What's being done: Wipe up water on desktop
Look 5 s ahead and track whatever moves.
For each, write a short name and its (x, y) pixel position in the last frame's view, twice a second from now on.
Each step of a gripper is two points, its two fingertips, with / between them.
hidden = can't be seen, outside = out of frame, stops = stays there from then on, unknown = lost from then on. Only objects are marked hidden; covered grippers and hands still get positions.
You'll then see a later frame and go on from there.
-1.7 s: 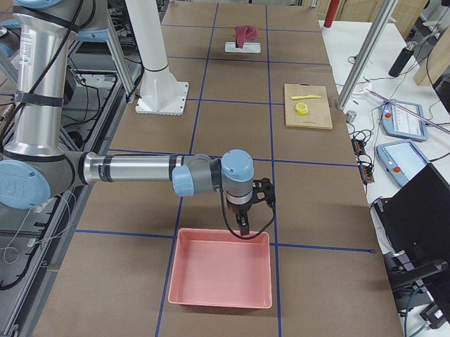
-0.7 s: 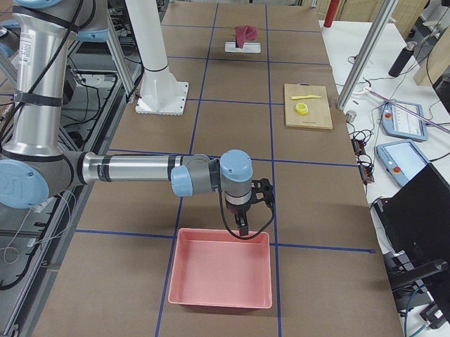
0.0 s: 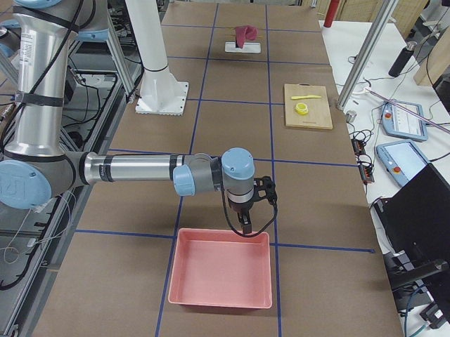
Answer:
robot's left gripper: outside/(250, 3) outside/(250, 3) outside/(251, 3) outside/(251, 2) (255, 3)/(254, 8) (252, 15)/(254, 20) (249, 20)/(253, 25) (247, 24)/(251, 30) (247, 26)/(250, 32) (244, 20)/(247, 28) (245, 22)/(248, 31)
robot's right gripper: (240, 207)/(246, 230) (239, 211)/(247, 233) (239, 212)/(247, 234) (238, 212)/(245, 235) (237, 210)/(244, 233) (236, 209)/(243, 232) (235, 210)/(242, 233) (231, 213)/(238, 235) stops

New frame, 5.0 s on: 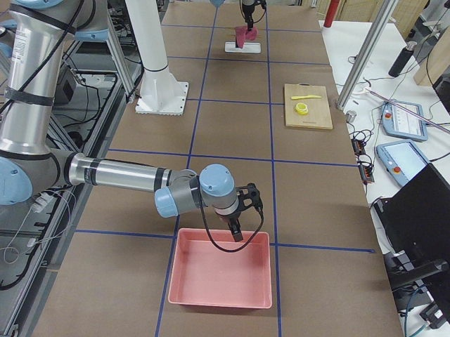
pink cloth: (245, 35) (245, 35) (245, 35) (245, 35) (245, 35) (245, 35) (245, 35) (249, 36) (255, 36) (259, 43) (263, 51)
robot's left gripper: (245, 23)/(248, 31) (246, 24)/(248, 31) (247, 23)/(249, 29) (247, 23)/(249, 29) (247, 24)/(249, 29) (247, 24)/(249, 30) (247, 27)/(247, 30) (247, 28)/(247, 28) (254, 27)/(254, 27) (260, 30)/(260, 30) (261, 45)/(262, 45)
robot's right gripper: (231, 213)/(239, 236) (232, 213)/(239, 236) (232, 213)/(240, 236) (232, 213)/(240, 236) (232, 213)/(240, 236) (231, 216)/(238, 239) (230, 217)/(237, 240) (231, 216)/(238, 239) (236, 209)/(244, 231) (244, 188)/(250, 211) (256, 155)/(262, 177)

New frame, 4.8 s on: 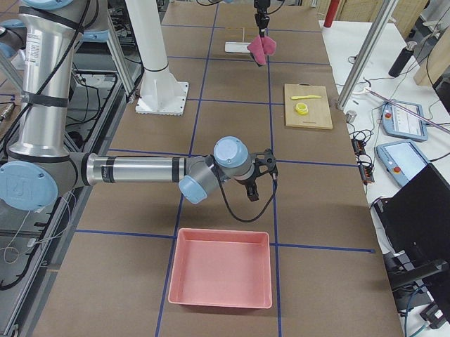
pink cloth: (262, 48) (264, 54) (267, 60) (270, 66) (268, 68) (266, 69) (264, 68) (261, 68) (258, 67) (257, 68) (256, 77)
robot's left gripper: (262, 38)/(262, 38) (262, 49)/(262, 49) (266, 55)/(266, 55) (267, 56)/(267, 56) (267, 56)/(267, 56) (265, 57)/(265, 57) (261, 58)/(261, 58) (260, 57)/(260, 57) (259, 56)/(259, 56) (259, 54)/(261, 55) (263, 41)/(268, 42)
robot's right gripper: (250, 172)/(256, 194) (260, 136)/(266, 158) (262, 103)/(268, 123) (263, 76)/(268, 93) (260, 63)/(269, 78) (255, 61)/(265, 72) (252, 59)/(261, 69) (254, 63)/(257, 66) (253, 64)/(254, 64) (252, 63)/(253, 64) (251, 69)/(252, 70)

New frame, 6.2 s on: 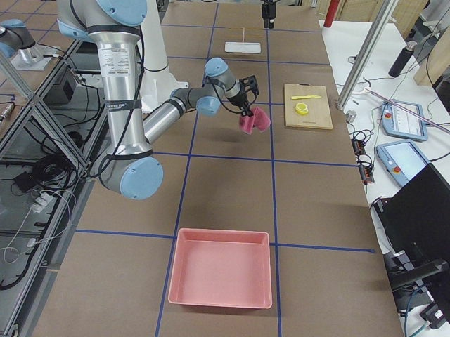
pink cloth: (255, 121) (246, 122) (238, 124) (235, 131) (237, 145) (240, 135) (239, 124) (238, 116) (238, 134) (238, 142) (235, 129)
robot's left gripper: (266, 29)/(271, 30) (268, 27)/(272, 28) (267, 26)/(272, 27) (267, 25)/(271, 26) (267, 25)/(271, 26) (267, 25)/(271, 26) (267, 25)/(271, 26) (269, 22)/(273, 24) (276, 12)/(277, 16) (278, 2)/(276, 10) outside/(272, 5)
robot's right gripper: (251, 114)/(251, 115) (241, 103)/(241, 104) (234, 112)/(234, 113) (234, 136)/(234, 136) (237, 152)/(238, 153) (242, 136)/(242, 137) (238, 116)/(238, 117) (239, 114)/(239, 115) (240, 134)/(240, 135) (239, 148)/(240, 149) (238, 133)/(238, 134)

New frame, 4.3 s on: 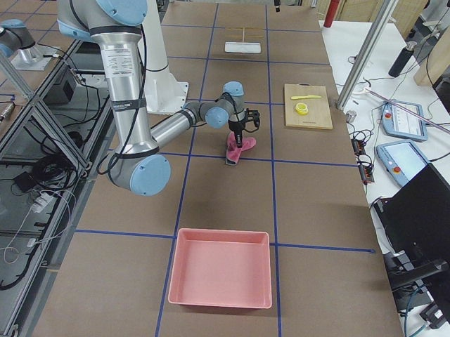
pink cloth: (238, 147) (236, 133) (235, 128) (239, 141) (243, 154) (240, 184) (236, 219) (228, 244) (217, 262) stops
robot's left gripper: (277, 6)/(277, 12) outside/(274, 5) outside/(270, 4) outside/(270, 4) outside/(270, 4) outside/(271, 4) outside/(271, 4) outside/(270, 4) outside/(270, 4) outside/(270, 4) outside
robot's right gripper: (239, 146)/(240, 147) (239, 141)/(239, 142) (234, 115)/(234, 116) (235, 116)/(235, 116) (243, 142)/(243, 143) (244, 184)/(245, 185) (242, 220)/(242, 221) (224, 239)/(225, 241) (216, 242)/(218, 252) (220, 231)/(225, 256) (235, 228)/(243, 253)

